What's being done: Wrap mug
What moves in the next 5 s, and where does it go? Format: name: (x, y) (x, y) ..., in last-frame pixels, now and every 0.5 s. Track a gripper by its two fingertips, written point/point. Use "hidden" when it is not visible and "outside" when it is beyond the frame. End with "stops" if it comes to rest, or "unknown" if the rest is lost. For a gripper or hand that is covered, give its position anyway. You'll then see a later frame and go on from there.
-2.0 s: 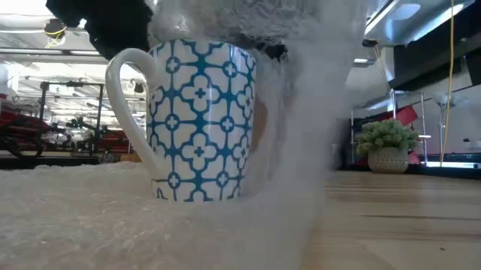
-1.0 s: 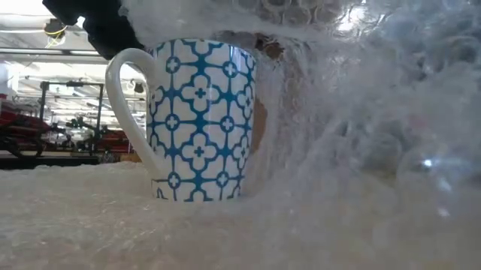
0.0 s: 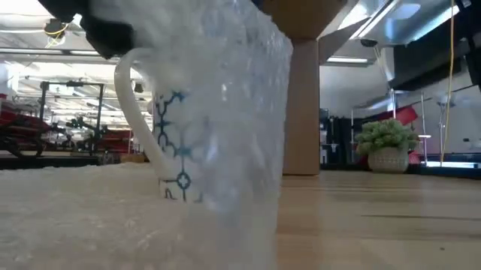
blue and white patterned mug: (200, 120) (200, 120) (204, 119) (206, 119) (206, 119) (206, 119) (213, 117) (212, 118) (212, 118) (215, 118) (218, 119)
clear bubble wrap sheet: (173, 154) (173, 154) (139, 129) (139, 126) (139, 126) (139, 126) (139, 125) (137, 123) (137, 124) (142, 127) (152, 132)
left gripper: (168, 63)/(180, 48) (168, 63)/(180, 48) (170, 63)/(182, 48) (170, 63)/(182, 48) (170, 63)/(182, 48) (170, 63)/(182, 48) (157, 77)/(168, 63) (155, 78)/(165, 65) (155, 78)/(165, 65) (158, 79)/(168, 66) (162, 82)/(171, 70)
right gripper: (203, 22)/(222, 22) (199, 19)/(218, 19) (222, 34)/(248, 34) (214, 32)/(237, 32) (212, 32)/(234, 32) (214, 32)/(237, 32) (224, 31)/(248, 31) (213, 23)/(235, 23) (221, 28)/(245, 28) (231, 35)/(256, 35) (219, 33)/(241, 33)

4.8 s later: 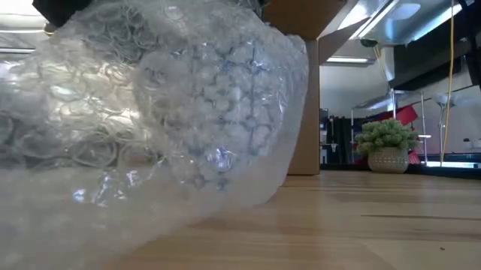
blue and white patterned mug: (219, 119) (215, 119) (225, 119) (211, 119) (215, 119) (235, 117) (221, 118) (215, 119) (215, 119) (212, 119) (216, 118)
clear bubble wrap sheet: (147, 130) (159, 135) (150, 129) (147, 126) (148, 125) (156, 121) (149, 126) (147, 127) (149, 127) (149, 123) (149, 123)
right gripper: (222, 32)/(244, 32) (214, 35)/(237, 35) (237, 52)/(263, 52) (230, 41)/(253, 41) (247, 34)/(262, 34) (248, 48)/(272, 48) (217, 29)/(233, 28) (213, 37)/(234, 37) (222, 56)/(248, 56) (229, 39)/(250, 39) (237, 40)/(258, 40)

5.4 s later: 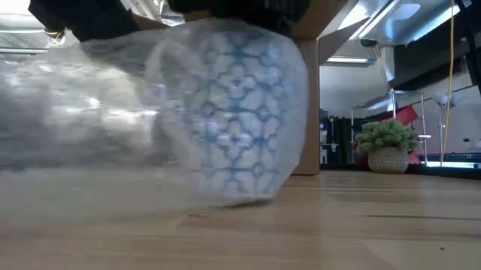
blue and white patterned mug: (230, 113) (251, 115) (251, 115) (251, 115) (251, 115) (251, 115) (251, 115) (251, 115) (194, 116) (180, 116) (167, 116)
clear bubble wrap sheet: (152, 121) (152, 147) (152, 147) (152, 147) (152, 147) (152, 147) (150, 146) (147, 135) (132, 124) (125, 121) (119, 118)
left gripper: (159, 86)/(170, 73) (159, 90)/(173, 75) (115, 85)/(124, 68) (80, 81)/(84, 62) outside outside (30, 94)/(48, 72) (41, 36)/(68, 27) (105, 16)/(120, 11) outside outside
right gripper: (240, 48)/(267, 48) (240, 41)/(267, 41) outside outside (340, 32)/(348, 35) (359, 54)/(367, 59) (354, 53)/(362, 59) (337, 101)/(349, 107) (272, 92)/(281, 102) outside outside

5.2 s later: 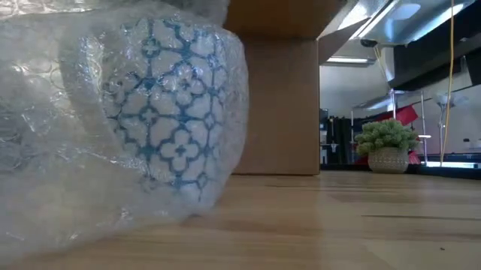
blue and white patterned mug: (162, 116) (162, 116) (162, 116) (162, 116) (163, 115) (180, 114) (180, 114) (182, 114) (179, 114) (179, 114) (185, 114)
clear bubble wrap sheet: (116, 116) (124, 125) (132, 133) (130, 133) (129, 123) (150, 121) (156, 124) (155, 121) (156, 125) (159, 128) (165, 129)
right gripper: outside outside (214, 36)/(229, 42) (214, 38)/(229, 45) (217, 32)/(235, 38) (199, 30)/(222, 36) (222, 30)/(244, 36) (222, 32)/(244, 38) (226, 24)/(248, 29) (230, 17)/(253, 22) (235, 15)/(257, 19)

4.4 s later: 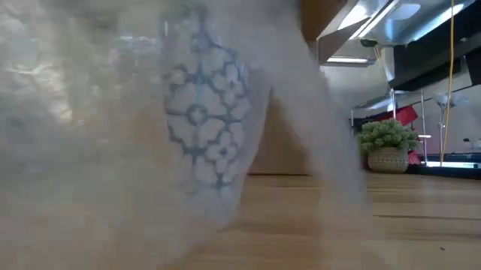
blue and white patterned mug: (177, 114) (184, 114) (190, 114) (195, 114) (206, 113) (209, 113) (212, 113) (215, 113) (218, 114) (206, 114) (212, 114)
clear bubble wrap sheet: (158, 127) (163, 129) (169, 130) (171, 130) (191, 125) (213, 126) (238, 120) (264, 112) (289, 103) (286, 105) (284, 103)
left gripper: outside outside (134, 32)/(146, 21) (132, 28)/(146, 18) (116, 44)/(135, 24) (116, 49)/(135, 26) (124, 59)/(143, 34) (133, 71)/(154, 44) (143, 84)/(164, 54) (128, 35)/(147, 15) (137, 75)/(158, 45)
right gripper: (229, 18)/(252, 22) (234, 15)/(256, 19) (239, 12)/(261, 16) (240, 11)/(263, 15) (250, 14)/(272, 18) outside outside outside outside outside outside

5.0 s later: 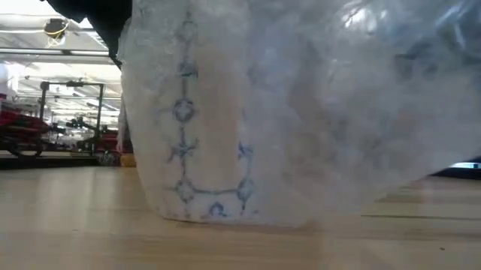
blue and white patterned mug: (212, 114) (211, 114) (210, 114) (212, 114) (210, 114) (212, 114) (216, 101) (226, 107) (236, 112) (238, 113) (234, 113)
clear bubble wrap sheet: (284, 103) (268, 101) (252, 99) (244, 97) (240, 97) (242, 97) (227, 92) (242, 95) (257, 98) (263, 98) (264, 97)
left gripper: (137, 75)/(158, 45) (134, 69)/(155, 40) (131, 63)/(152, 35) (133, 67)/(156, 36) (135, 32)/(158, 12) (144, 57)/(169, 25) (143, 63)/(171, 30) (145, 62)/(168, 32) (147, 60)/(164, 35) (156, 79)/(169, 52) (165, 97)/(177, 67)
right gripper: outside outside outside outside (259, 22)/(284, 22) (259, 22)/(284, 22) (225, 19)/(252, 15) (236, 26)/(263, 25) (247, 33)/(274, 35) (252, 34)/(278, 37) (248, 29)/(274, 32)

